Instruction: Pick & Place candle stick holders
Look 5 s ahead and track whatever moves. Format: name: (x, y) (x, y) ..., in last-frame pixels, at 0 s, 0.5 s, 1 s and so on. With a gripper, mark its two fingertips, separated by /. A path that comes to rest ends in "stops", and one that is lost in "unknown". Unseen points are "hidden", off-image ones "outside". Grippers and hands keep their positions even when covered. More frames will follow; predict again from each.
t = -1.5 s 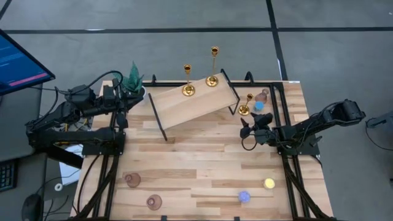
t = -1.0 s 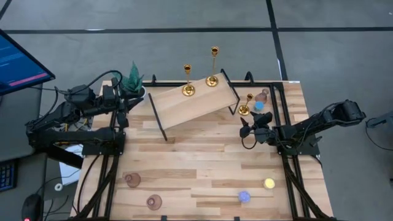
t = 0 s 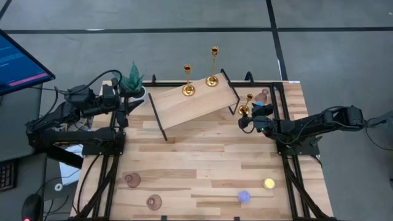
short gold candlestick holder: (246, 106) (246, 106) (246, 106) (245, 105) (245, 104) (245, 103) (245, 100) (246, 95) (249, 84) (259, 70) (253, 73)
robot's right gripper: (242, 108)/(251, 103) (241, 104)/(250, 99) (241, 103)/(249, 98) (242, 102)/(245, 100) (244, 101)/(244, 101) (244, 98)/(244, 98) (244, 95)/(244, 95) (246, 90)/(246, 90) (251, 78)/(251, 78) (257, 65)/(257, 65) (257, 64)/(257, 64)

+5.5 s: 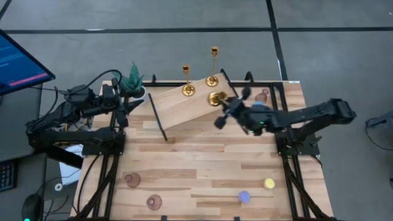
short gold candlestick holder: (217, 98) (174, 102) (163, 99) stops
robot's right gripper: (215, 95)/(215, 95) (171, 97)/(171, 97) (160, 95)/(160, 94) (160, 89)/(160, 89) (161, 89)/(161, 89) (161, 89)/(161, 89) (161, 89)/(161, 89) (158, 93)/(159, 93) (159, 91)/(160, 91) (160, 92)/(160, 90) (159, 94)/(162, 88)

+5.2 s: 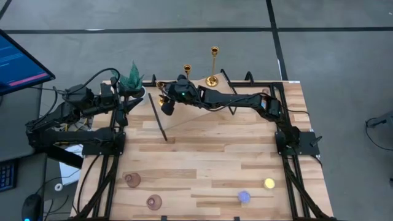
robot's right gripper: (160, 95)/(164, 87) (172, 106)/(175, 97) (223, 109)/(230, 102) (257, 114)/(267, 112) (268, 104)/(277, 106) (263, 93)/(272, 95) (261, 91)/(272, 93) (259, 90)/(269, 93) (258, 92)/(268, 94) (257, 92)/(267, 94) (259, 93)/(265, 94)

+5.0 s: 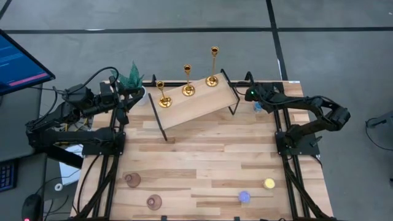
robot's right gripper: (259, 93)/(265, 94) (261, 94)/(261, 94) (257, 97)/(260, 97) (253, 93)/(264, 95) (253, 88)/(263, 90) (250, 87)/(260, 89) (248, 93)/(257, 95) (254, 90)/(264, 92) (255, 86)/(266, 88) (253, 84)/(264, 86) (252, 86)/(262, 88)

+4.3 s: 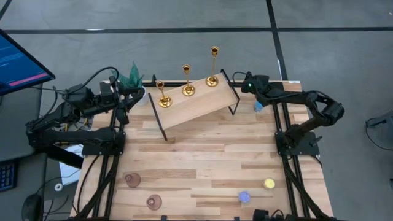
robot's right gripper: (253, 84)/(263, 85) (253, 85)/(263, 87) (254, 87)/(262, 88) (258, 89)/(259, 89) (254, 94)/(254, 94) (254, 79)/(259, 78) (258, 76)/(271, 78) (257, 80)/(269, 82) (255, 83)/(266, 84) (256, 87)/(266, 87) (262, 89)/(263, 89)

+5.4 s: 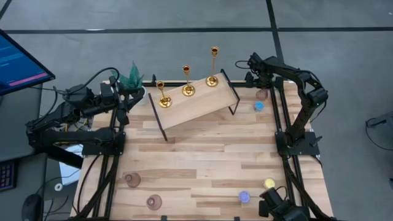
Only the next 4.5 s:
pink glass candlestick holder: (262, 93) (260, 88) hidden hidden (230, 93) (225, 95) hidden hidden hidden hidden
robot's right gripper: (262, 89)/(263, 89) (263, 84)/(263, 84) (267, 72)/(268, 72) (253, 62)/(253, 62) (225, 85)/(226, 85) (222, 91)/(223, 91) (222, 87)/(222, 87) stops

